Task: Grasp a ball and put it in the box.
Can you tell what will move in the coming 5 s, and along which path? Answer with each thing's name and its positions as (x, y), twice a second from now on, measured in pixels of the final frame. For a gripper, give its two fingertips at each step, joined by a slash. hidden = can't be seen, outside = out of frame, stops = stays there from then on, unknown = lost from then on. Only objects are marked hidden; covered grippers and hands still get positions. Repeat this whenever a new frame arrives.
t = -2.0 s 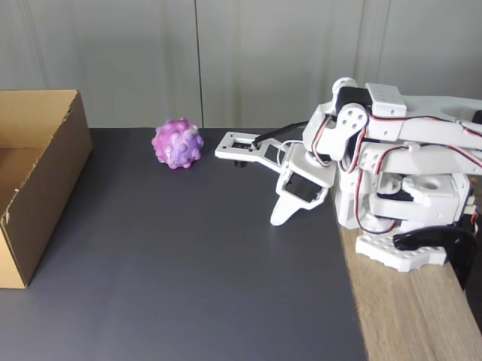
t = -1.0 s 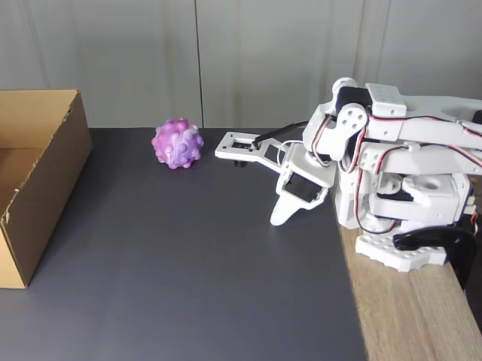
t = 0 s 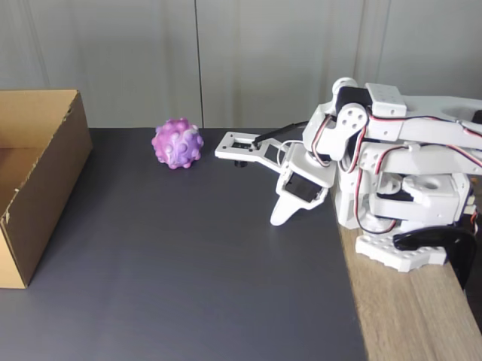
gripper: (184, 121)/(184, 121) (184, 121)/(184, 121) (184, 121)/(184, 121) (184, 121)/(184, 121) (184, 120)/(184, 121) (187, 116)/(187, 116) (191, 76)/(190, 79) (169, 20)/(167, 21) outside outside (141, 5)/(105, 23)

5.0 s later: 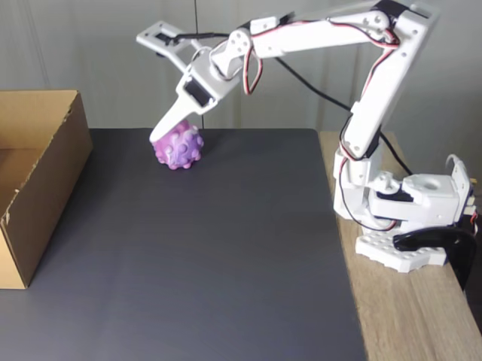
pink and purple bumpy ball: (178, 144) (173, 144) (169, 144) (171, 143) (172, 142) (147, 116) (98, 67) (50, 33) (3, 53) (0, 68) (0, 99)
gripper: (141, 5)/(105, 23) (130, 23)/(96, 41) (123, 41)/(96, 53) (123, 52)/(116, 54) (123, 46)/(122, 47) outside outside outside outside outside outside

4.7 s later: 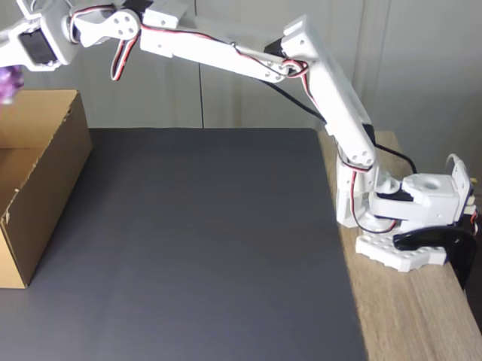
pink and purple bumpy ball: (0, 74) (0, 116) (0, 159) stops
gripper: outside outside outside outside outside outside (186, 8)/(184, 10) (178, 48)/(177, 51) (175, 105)/(175, 105) (179, 129)/(179, 129) (180, 136)/(180, 136)

